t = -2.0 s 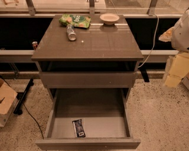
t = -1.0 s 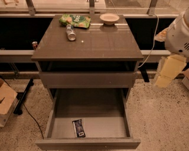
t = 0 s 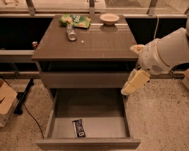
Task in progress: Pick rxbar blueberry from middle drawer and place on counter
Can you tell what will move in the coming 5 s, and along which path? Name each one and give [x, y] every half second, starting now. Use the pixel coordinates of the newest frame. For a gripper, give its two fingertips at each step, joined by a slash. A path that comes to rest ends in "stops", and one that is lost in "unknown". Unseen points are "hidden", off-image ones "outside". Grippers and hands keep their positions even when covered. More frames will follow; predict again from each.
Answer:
robot gripper: [131, 48]/[123, 93] [128, 51]/[120, 95] [119, 58]/[110, 99] [111, 67]/[102, 105] [107, 74]/[97, 109] [104, 80]/[95, 112] [100, 86]/[92, 116] [96, 91]/[91, 119] [94, 94]/[89, 122] [92, 97]/[88, 124] [89, 101]/[86, 127]

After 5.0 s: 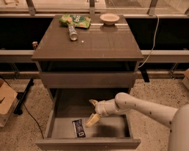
dark blue rxbar: [79, 128] [79, 128] [79, 128] [79, 128] [79, 128] [79, 130] [79, 131] [78, 130] [78, 128] [81, 126] [85, 123]
robot gripper: [89, 101]/[86, 127] [87, 102]/[85, 127] [86, 102]/[84, 128] [83, 105]/[83, 131] [80, 107]/[81, 134] [78, 110]/[80, 137] [76, 113]/[79, 139] [75, 117]/[78, 138] [75, 119]/[75, 134] [79, 116]/[78, 131] [83, 114]/[82, 128]

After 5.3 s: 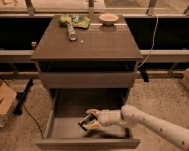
dark blue rxbar: [88, 122] [97, 115] [106, 107] [114, 95] [116, 81] [117, 72] [113, 63] [109, 52] [107, 42] [106, 40] [106, 39]
robot gripper: [86, 112]/[84, 127] [95, 104]/[92, 119] [104, 95]/[100, 111] [112, 83]/[107, 100] [115, 69]/[110, 85] [116, 59]/[110, 76] [113, 52]/[107, 67] [110, 42]/[103, 55] [108, 32]/[101, 44] [108, 30]/[100, 43] [108, 29]/[100, 41]

